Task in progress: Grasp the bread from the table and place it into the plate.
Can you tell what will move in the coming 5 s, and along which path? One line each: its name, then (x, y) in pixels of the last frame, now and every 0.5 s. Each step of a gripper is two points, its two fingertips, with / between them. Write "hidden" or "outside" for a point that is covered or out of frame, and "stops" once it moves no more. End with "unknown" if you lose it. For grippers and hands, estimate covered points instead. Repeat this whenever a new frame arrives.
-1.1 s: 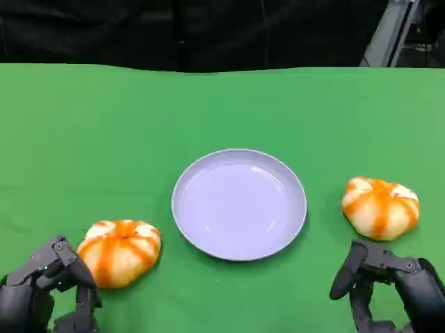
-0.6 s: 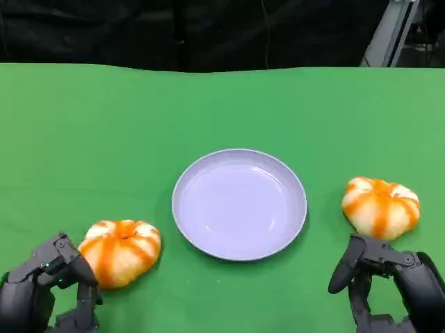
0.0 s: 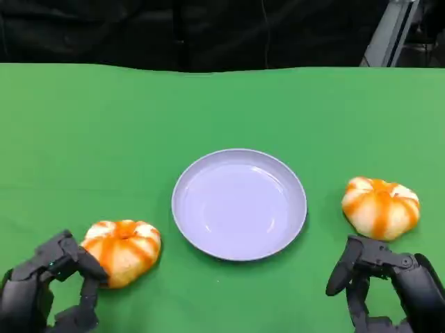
orange-striped bread roll: (120, 253) (120, 253) (120, 253) (120, 253) (120, 253) (121, 251) (130, 240) (143, 223) (185, 198) (213, 189) (221, 204)
left gripper: (93, 277)/(107, 279) (143, 289)/(139, 224) (138, 290)/(142, 224) (133, 292)/(145, 225) (129, 291)/(148, 227) (129, 280)/(150, 237) (138, 272)/(153, 238) (148, 257)/(165, 224) (188, 232)/(206, 200) (216, 222)/(235, 180) (225, 235)/(248, 168)
right gripper: (359, 275)/(329, 293) (357, 278)/(326, 296) (355, 279)/(325, 296) (353, 279)/(323, 297) (352, 280)/(322, 298) (353, 280)/(323, 298) (352, 280)/(322, 299) (350, 282)/(320, 300) (350, 284)/(319, 302) stops

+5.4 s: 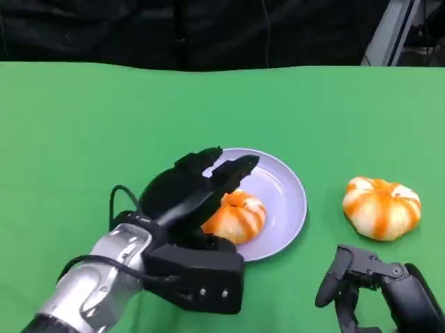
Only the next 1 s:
left gripper: (233, 246)/(258, 159) (206, 250)/(223, 171) (163, 236)/(181, 209)

